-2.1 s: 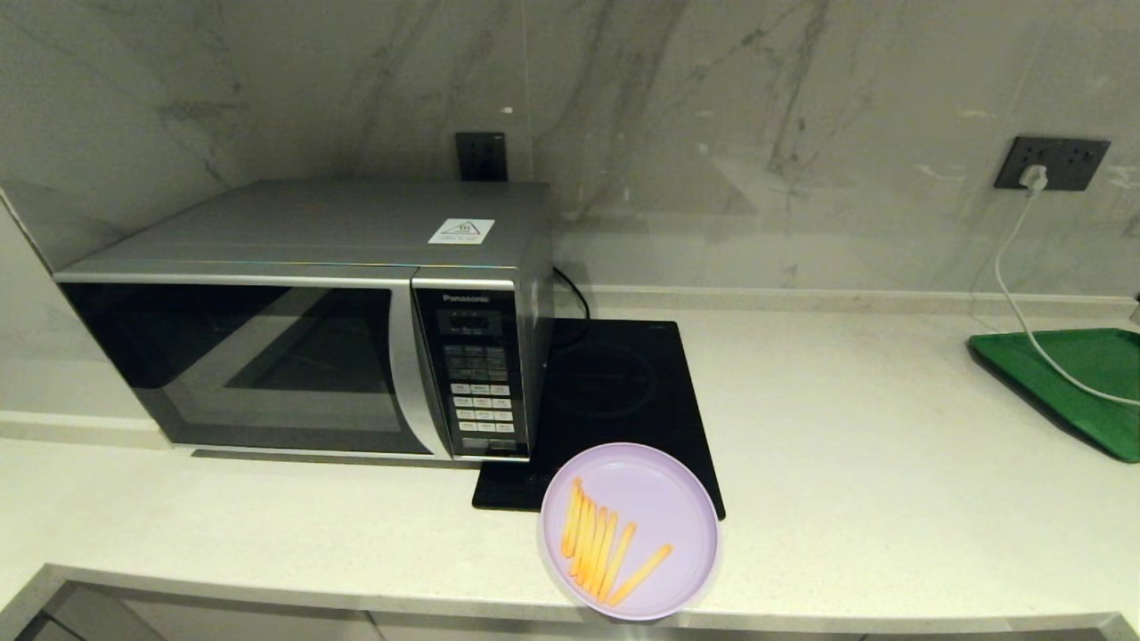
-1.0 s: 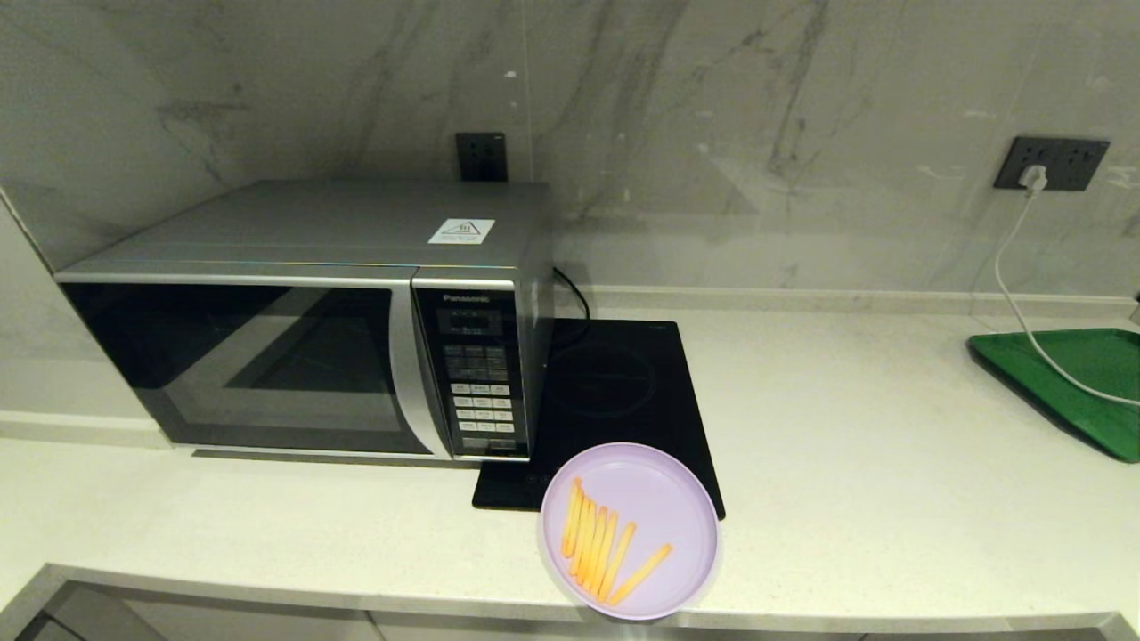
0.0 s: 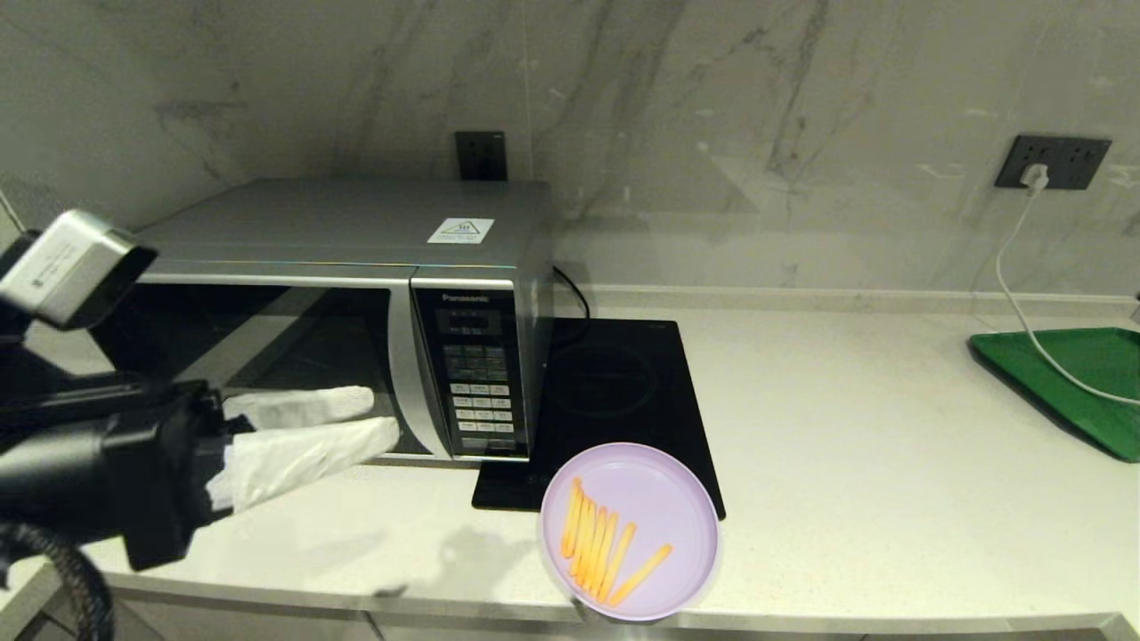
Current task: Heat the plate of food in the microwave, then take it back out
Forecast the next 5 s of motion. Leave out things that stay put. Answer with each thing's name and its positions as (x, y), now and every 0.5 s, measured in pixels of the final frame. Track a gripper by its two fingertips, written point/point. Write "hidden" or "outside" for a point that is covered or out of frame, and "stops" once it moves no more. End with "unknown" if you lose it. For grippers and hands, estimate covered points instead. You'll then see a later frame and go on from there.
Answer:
robot's left gripper: (369, 390)/(398, 417) (374, 374)/(365, 404) (381, 402)/(379, 433) (388, 393)/(393, 431) (402, 402)/(408, 442) (409, 394)/(419, 438) (420, 397)/(428, 440) (436, 393)/(432, 438) (441, 407)/(430, 452) (416, 416)/(391, 460) (374, 428)/(360, 473)

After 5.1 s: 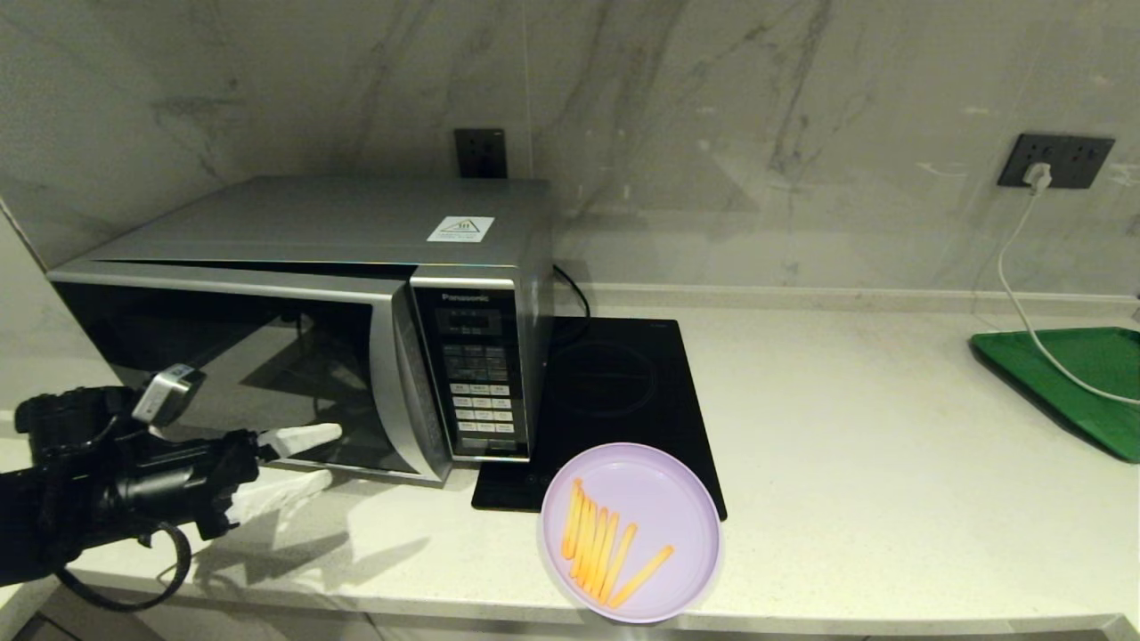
microwave door: (264, 372) (264, 372) (264, 372) (264, 372) (264, 372) (258, 378) (215, 423) (165, 455) (118, 462) (72, 469) (50, 472)
robot's left gripper: (348, 429)/(338, 473) (283, 398)/(284, 420) (316, 188)/(318, 188) (350, 231)/(352, 231) (377, 247)/(379, 247) (375, 267)/(377, 268) (313, 306)/(316, 307) (132, 369)/(135, 370) outside outside outside

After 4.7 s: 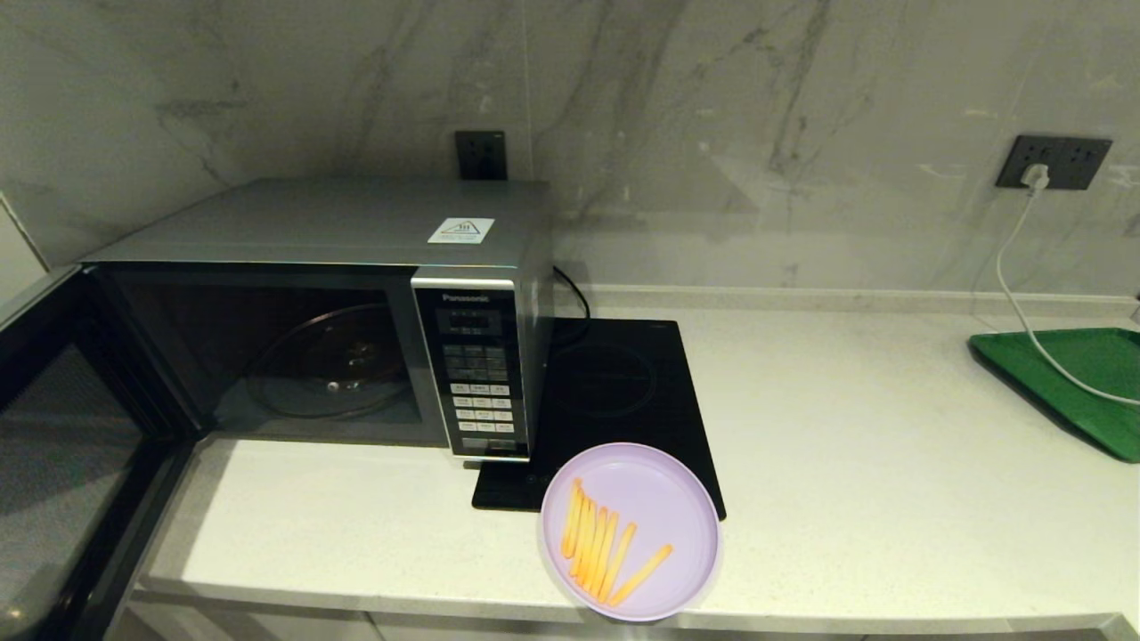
microwave door: (50, 472) (49, 471) (34, 458) (30, 453) stops
robot's left gripper: outside outside outside outside (164, 561)/(189, 565) (331, 526)/(411, 528) (453, 500)/(545, 501) (479, 509)/(569, 510) (474, 519)/(565, 520) (476, 529)/(565, 531) (491, 534)/(550, 536)

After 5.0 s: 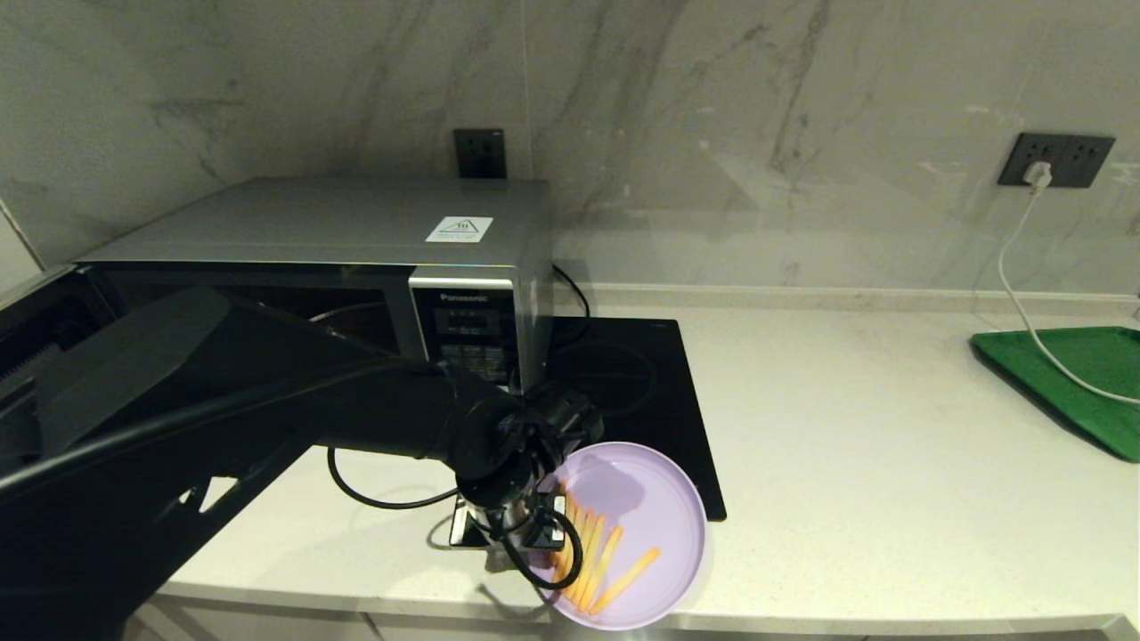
purple plate of fries: (616, 536) (624, 548) (632, 559) (607, 562) (581, 565) (550, 567) (431, 556) (311, 514) (280, 438) (298, 409) (329, 373)
robot's left gripper: (491, 534)/(550, 536) (525, 538)/(533, 538) (541, 541)/(546, 541) (540, 545)/(543, 545) (510, 524)/(513, 523) (451, 560)/(454, 558) (324, 569)/(327, 567) (210, 558)/(213, 555) (199, 490)/(201, 486) (243, 460)/(245, 457) (283, 418)/(284, 416)

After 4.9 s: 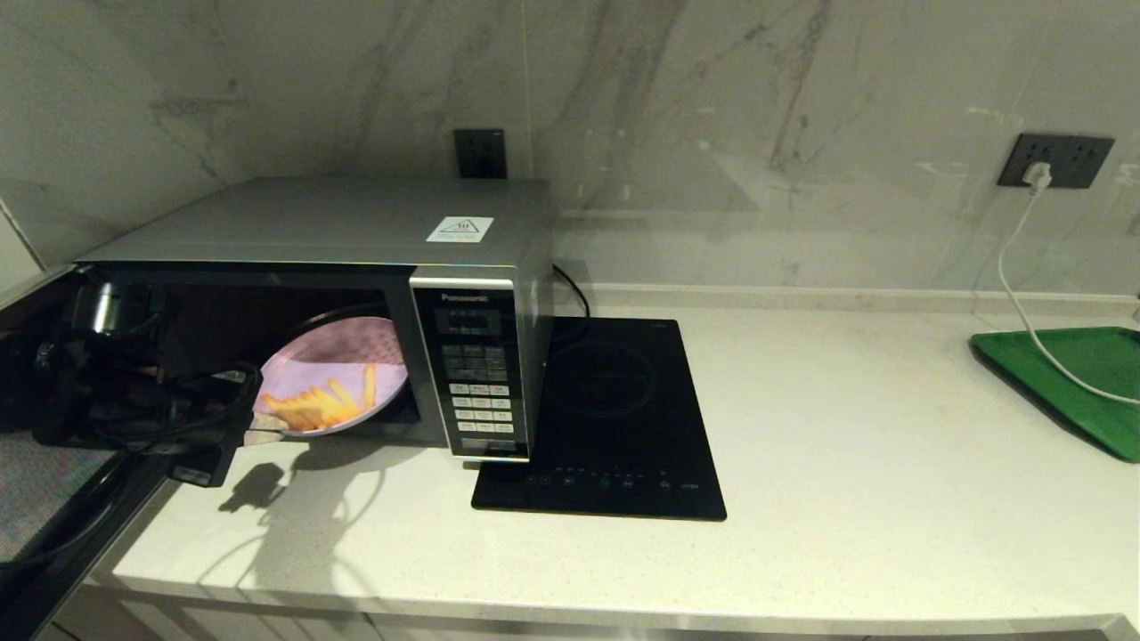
purple plate of fries: (330, 376) (324, 358) (327, 351) (332, 359) stops
robot's left gripper: (283, 423)/(284, 420) (275, 403)/(276, 401) (281, 389)/(282, 386) (290, 399)/(291, 396) (290, 411)/(299, 390) (274, 408)/(296, 348) (253, 436)/(267, 407) (16, 329)/(18, 326) outside outside outside

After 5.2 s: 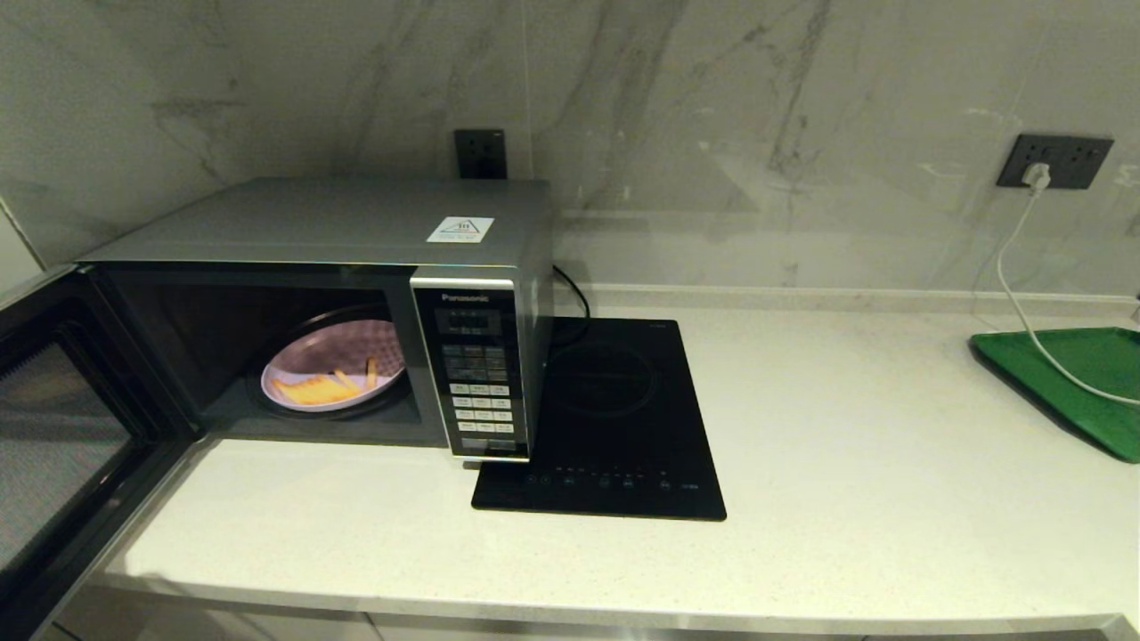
microwave door: (25, 447) (30, 452) (44, 463) (111, 472) (200, 441) (243, 398) (255, 381) (258, 378) (261, 374) (265, 370) (268, 366)
robot's left gripper: outside outside outside outside (108, 356)/(112, 355) (184, 294)/(187, 293) (250, 349)/(253, 349) (352, 351)/(355, 351) (394, 347)/(396, 347) (394, 351)/(397, 350) (389, 338)/(391, 338)

